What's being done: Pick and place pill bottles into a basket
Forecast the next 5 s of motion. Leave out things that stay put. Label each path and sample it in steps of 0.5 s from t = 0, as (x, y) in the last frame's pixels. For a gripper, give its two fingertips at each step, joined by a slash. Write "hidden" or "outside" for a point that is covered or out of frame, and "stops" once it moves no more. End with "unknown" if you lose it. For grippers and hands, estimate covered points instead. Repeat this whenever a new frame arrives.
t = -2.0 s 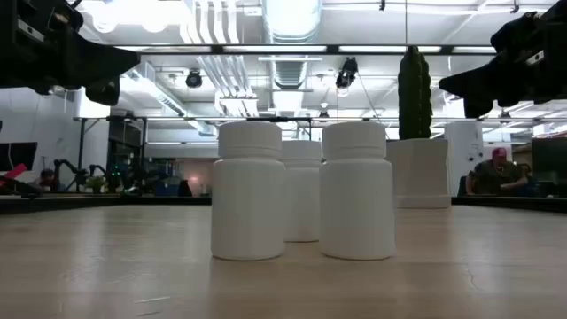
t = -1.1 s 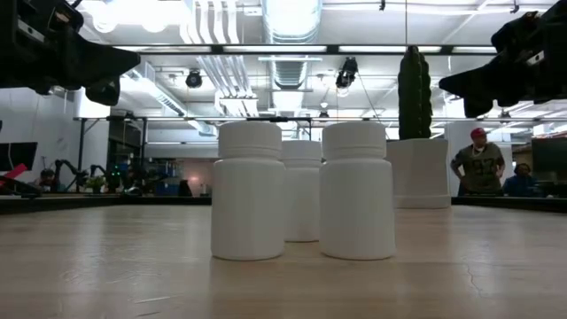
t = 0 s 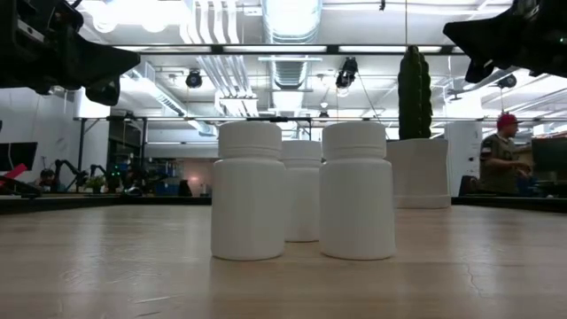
robot's left gripper: (139, 72)/(139, 72) (139, 68)/(139, 68) (139, 68)/(139, 68) (139, 69)/(139, 69) (139, 70)/(139, 70) (139, 78)/(139, 78) (139, 79)/(139, 79) (139, 79)/(139, 79) (139, 79)/(139, 79) (139, 82)/(139, 82) (138, 91)/(138, 91)
robot's right gripper: (442, 30)/(442, 30) (408, 22)/(408, 22) (363, 4)/(363, 4) (341, 5)/(341, 5) (319, 49)/(318, 54) (319, 74)/(320, 80) (323, 78)/(323, 83) (323, 82)/(326, 86) (325, 88)/(327, 92) (319, 125)/(321, 129) (321, 136)/(322, 142)

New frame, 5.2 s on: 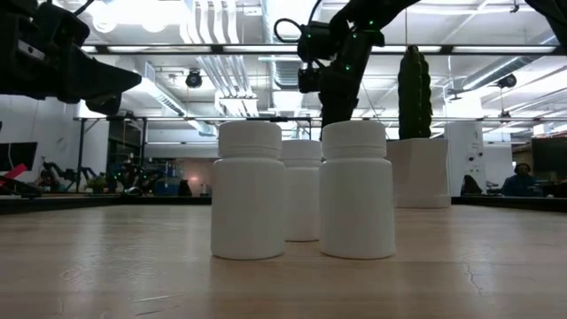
robot's left gripper: (139, 94)/(139, 94) (139, 104)/(139, 104) stops
robot's right gripper: (321, 142)/(322, 147) (320, 157)/(321, 161) (321, 171)/(322, 174) (321, 179)/(321, 182) (320, 181)/(320, 183) (320, 181)/(320, 183) (318, 180)/(318, 182) (320, 145)/(319, 148) (313, 94)/(311, 101) (321, 125)/(316, 131) (321, 155)/(318, 158)

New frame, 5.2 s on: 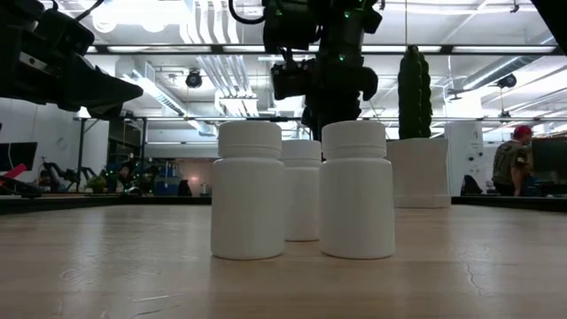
robot's right gripper: (321, 166)/(318, 168) (325, 173)/(322, 174) (324, 175)/(321, 176) (325, 175)/(321, 177) (326, 176)/(322, 178) (327, 176)/(323, 179) (327, 175)/(322, 178) (314, 139)/(310, 146) (307, 131)/(305, 138) (309, 129)/(309, 130) (330, 110)/(330, 110)

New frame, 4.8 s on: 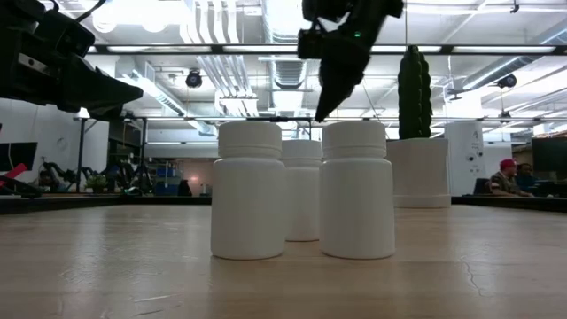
robot's left gripper: (139, 107)/(139, 107) (139, 106)/(139, 106) (141, 95)/(141, 95) (137, 64)/(137, 64) (155, 80)/(150, 78) (196, 95)/(191, 90) (232, 118)/(229, 118) (256, 153)/(252, 154) (275, 156)/(273, 157) (274, 153)/(273, 155) (275, 163)/(274, 166)
robot's right gripper: (316, 119)/(316, 120) (358, 47)/(358, 47) (428, 40)/(428, 40) (449, 56)/(449, 56) (449, 56)/(449, 56) (449, 57)/(449, 57) (451, 72)/(451, 72) (452, 78)/(452, 78) stops

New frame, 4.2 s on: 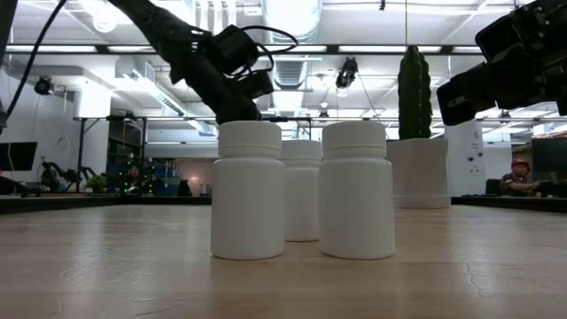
robot's left gripper: (276, 153)/(275, 155) (271, 157)/(270, 159) (279, 176)/(278, 180) (281, 179)/(281, 182) (277, 181)/(276, 184) (276, 182)/(276, 184) (266, 146)/(265, 146) (273, 92)/(266, 85) (300, 134)/(292, 129) (305, 162)/(298, 161) (304, 164)/(298, 162)
robot's right gripper: (453, 81)/(453, 81) (453, 81)/(453, 81) (453, 83)/(453, 83) (455, 90)/(455, 90) (455, 90)/(455, 90) (455, 90)/(455, 90) stops

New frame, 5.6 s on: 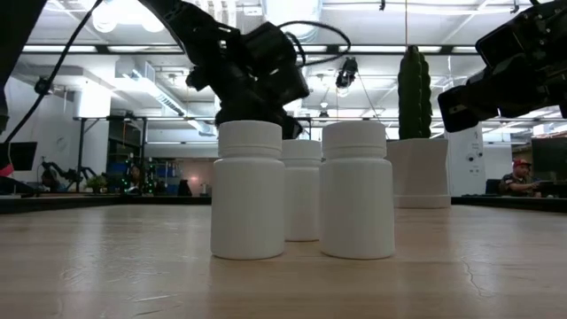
robot's left gripper: (308, 174)/(302, 173) (318, 171)/(309, 170) (315, 149)/(306, 148) (302, 151)/(297, 155) (297, 152)/(294, 158) (300, 106)/(297, 106) (241, 101)/(235, 95) (203, 121)/(195, 116) (176, 107)/(165, 101) (170, 127)/(159, 122) (170, 128)/(159, 123)
robot's right gripper: (456, 94)/(456, 94) (456, 98)/(456, 98) (456, 98)/(456, 98) (456, 100)/(456, 100) (456, 100)/(456, 100) (456, 100)/(456, 100) (442, 104)/(442, 104) (422, 78)/(422, 78) (410, 89)/(410, 89) (397, 72)/(397, 72) (385, 78)/(385, 78)

